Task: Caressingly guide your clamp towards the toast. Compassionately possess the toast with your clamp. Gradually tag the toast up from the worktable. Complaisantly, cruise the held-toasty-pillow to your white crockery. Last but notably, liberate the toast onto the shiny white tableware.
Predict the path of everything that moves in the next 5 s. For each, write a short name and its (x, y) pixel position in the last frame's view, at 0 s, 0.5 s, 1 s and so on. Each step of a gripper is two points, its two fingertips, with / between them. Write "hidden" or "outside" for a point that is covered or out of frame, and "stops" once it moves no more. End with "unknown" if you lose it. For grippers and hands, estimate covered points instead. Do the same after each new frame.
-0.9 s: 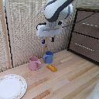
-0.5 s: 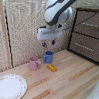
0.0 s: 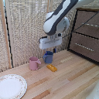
golden-brown toy bread: (52, 68) (52, 68) (52, 68) (52, 68) (52, 68) (53, 64) (53, 54) (46, 49) (35, 50) (23, 58) (14, 69)
gripper: (54, 52)/(47, 54) (57, 59)/(50, 61) (57, 63)/(50, 65) (55, 67)/(48, 69) (55, 67)/(49, 69) (56, 64)/(51, 65) (56, 52)/(51, 53) (48, 47)/(43, 49) (37, 48)/(31, 50) (25, 56)/(17, 57) (15, 68)/(7, 70)

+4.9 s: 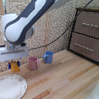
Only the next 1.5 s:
golden-brown toy bread: (15, 67) (12, 77) (11, 82) (10, 86)
gripper: (17, 65)/(8, 67) (12, 77)/(4, 80) (10, 86)/(1, 89) (11, 84)/(1, 87)

